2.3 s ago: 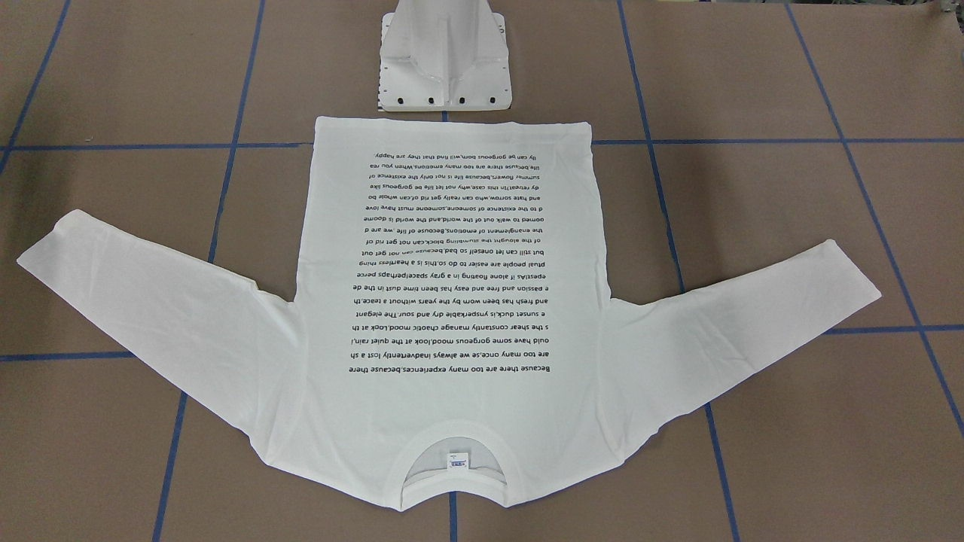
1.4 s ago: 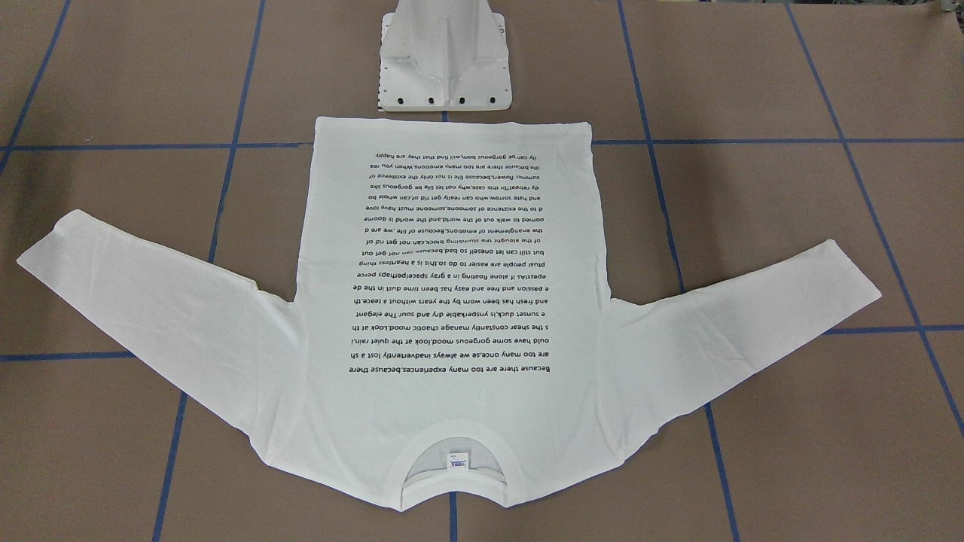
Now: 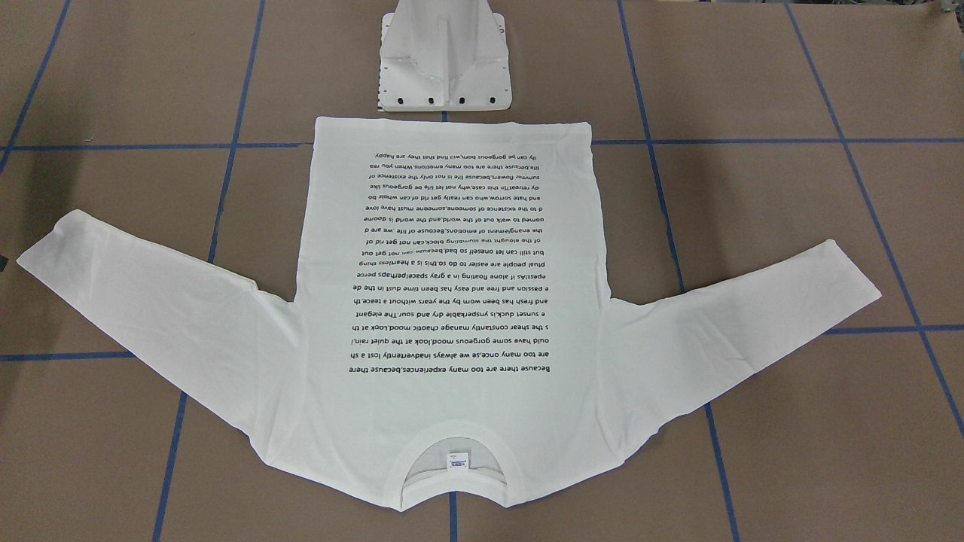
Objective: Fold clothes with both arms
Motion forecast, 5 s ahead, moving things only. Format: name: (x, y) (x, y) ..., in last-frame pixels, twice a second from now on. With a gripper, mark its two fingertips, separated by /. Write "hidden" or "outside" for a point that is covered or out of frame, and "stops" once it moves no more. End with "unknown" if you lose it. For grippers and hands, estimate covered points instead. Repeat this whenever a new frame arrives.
white long-sleeve printed shirt: (444, 316) (444, 316) (444, 316) (444, 316) (445, 316) (446, 316) (451, 317) (462, 320) (472, 322) (481, 322) (488, 321)
robot's left gripper: outside outside outside outside outside outside outside outside stops
robot's right gripper: (2, 265)/outside (35, 259)/outside (34, 260)/(0, 255) (43, 262)/(11, 257) (39, 261)/(20, 258) (34, 258)/(33, 258) (66, 265)/(65, 265) (173, 295)/(172, 295) (335, 298)/(334, 297) (485, 279)/(483, 279) (542, 248)/(541, 248)

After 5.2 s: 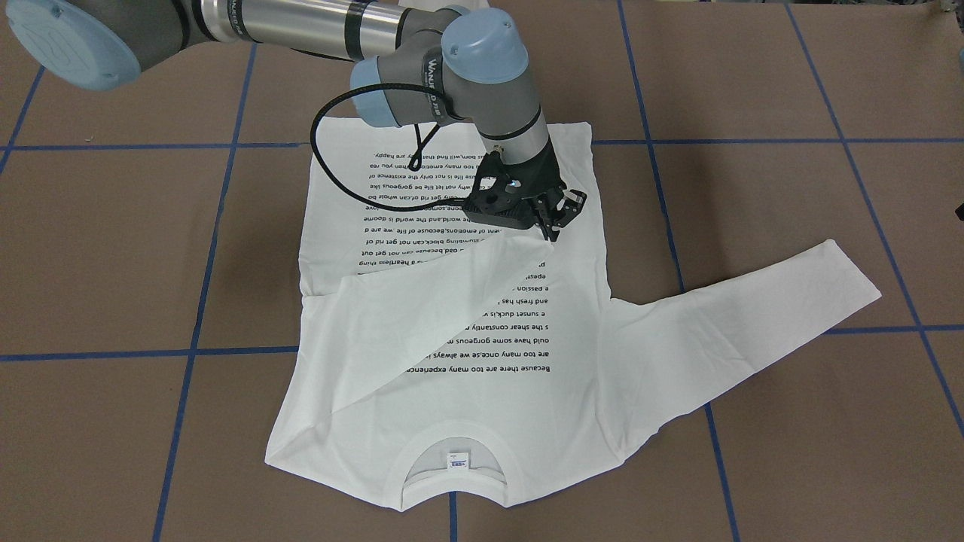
robot's left gripper: outside/(961, 218) outside/(961, 218) outside/(961, 218) outside/(961, 217) outside/(960, 216) outside/(959, 213) outside/(943, 218) (918, 265)/(869, 250) (918, 288)/(873, 278) (912, 294)/(869, 288) (901, 295)/(860, 290)
robot's right gripper: (554, 238)/(553, 237) (567, 236)/(565, 236) (580, 246)/(578, 246) (590, 263)/(589, 263) (603, 276)/(601, 276) (616, 285)/(595, 281) (633, 294)/(585, 283) (521, 305)/(472, 284) (348, 287)/(302, 273) (219, 269)/(172, 260) (200, 265)/(152, 256)

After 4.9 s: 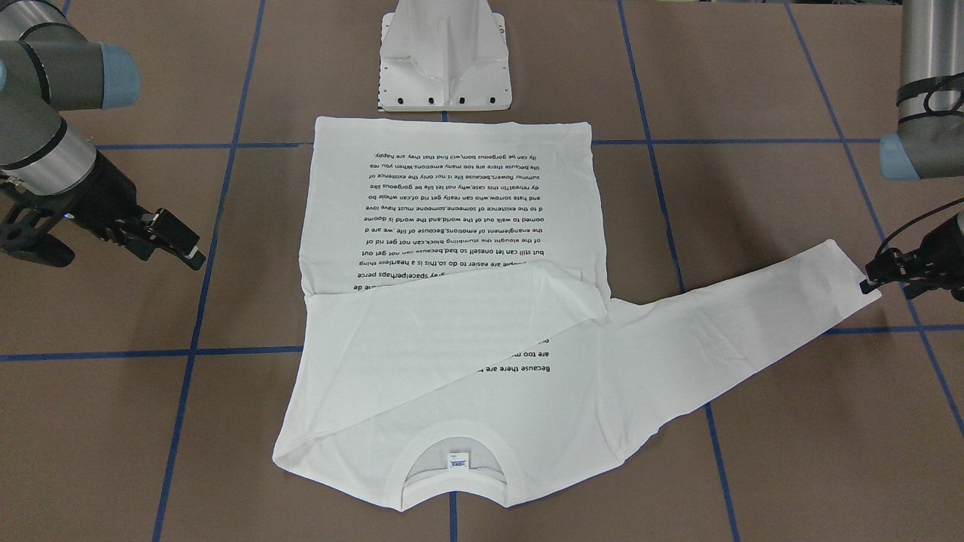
white long-sleeve printed shirt: (491, 321) (491, 321) (491, 321) (491, 321) (491, 321) (491, 321) (487, 320) (480, 319) (472, 318) (462, 317) (454, 316)
robot's left gripper: (904, 296)/(862, 290) (891, 294)/(852, 289) (887, 292)/(853, 288) (883, 291)/(856, 288) (877, 290)/(862, 288) (872, 289)/(867, 288) (862, 289)/(862, 289) (809, 272)/(809, 272) (617, 241)/(617, 241) (453, 253)/(453, 253) (342, 287)/(342, 287)
robot's right gripper: (200, 265)/(152, 256) (199, 264)/(152, 256) (198, 264)/(151, 255) (198, 264)/(150, 255) (199, 264)/(151, 255) (198, 264)/(151, 255) (197, 262)/(150, 254) (181, 257)/(134, 249) (156, 254)/(109, 247) (141, 254)/(94, 247) (102, 248)/(53, 243)

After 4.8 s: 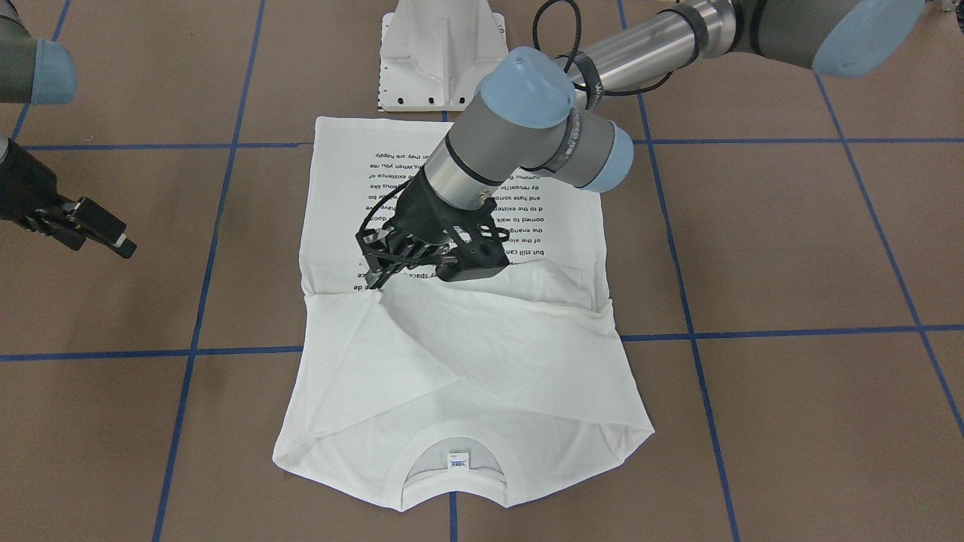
robot's left gripper: (376, 282)/(375, 282) (321, 273)/(320, 273) (309, 265)/(309, 265) (303, 268)/(299, 268) (321, 247)/(282, 244) (428, 208)/(392, 200) (544, 206)/(509, 196) (592, 220)/(556, 211) stops
robot's right gripper: (131, 253)/(83, 245) (68, 242)/(18, 239) (55, 242)/(5, 238) (53, 244)/(2, 240) (75, 244)/(28, 237) (205, 224)/(167, 212) (295, 170)/(261, 155) (331, 130)/(299, 113) (341, 128)/(314, 111) (339, 132)/(316, 116) (334, 133)/(315, 119)

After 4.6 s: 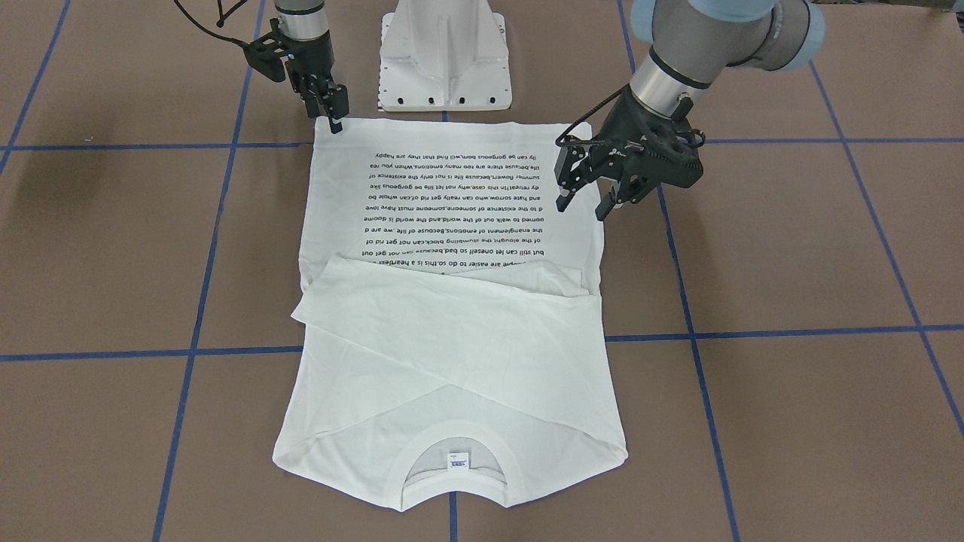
robot's left gripper: (596, 218)/(560, 210) (596, 217)/(559, 208) (596, 217)/(559, 208) (595, 215)/(559, 206) (594, 199)/(560, 194) (592, 149)/(563, 148) (582, 129)/(558, 132) (581, 131)/(558, 136) (576, 120)/(553, 125) (577, 120)/(557, 125) (571, 122)/(563, 125)
robot's right gripper: (337, 132)/(315, 117) (333, 132)/(315, 120) (328, 130)/(319, 123) (324, 126)/(323, 125) (310, 117)/(309, 117) stops

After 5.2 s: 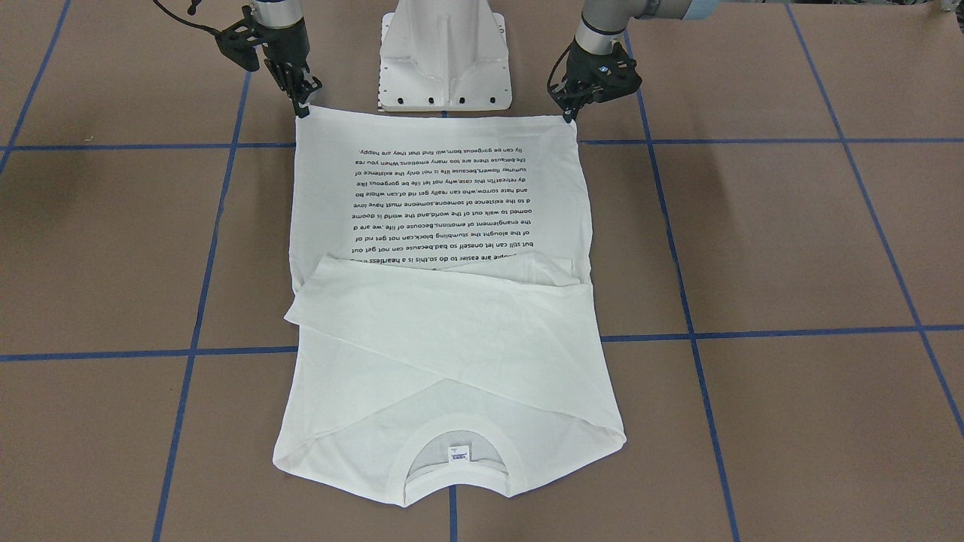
white long-sleeve printed shirt: (446, 306) (446, 300) (446, 296) (446, 304) (448, 327) (450, 349) (450, 362) (449, 365) stops
robot's left gripper: (567, 123)/(566, 123) (563, 105)/(562, 105) (550, 74)/(549, 75) (564, 128)/(563, 128) (596, 207)/(594, 208) (603, 281)/(601, 281) (614, 328)/(613, 328) (623, 366)/(621, 366) (627, 383)/(626, 383) (629, 393)/(628, 394) (628, 405)/(626, 405)
robot's right gripper: (304, 116)/(303, 115) (307, 109)/(306, 109) (299, 100)/(298, 99) (296, 143)/(295, 142) (278, 232)/(277, 232) (271, 321)/(270, 321) (271, 386)/(269, 385) (259, 423)/(258, 422) (254, 433)/(254, 432) (259, 439)/(258, 438) (261, 443)/(260, 442)

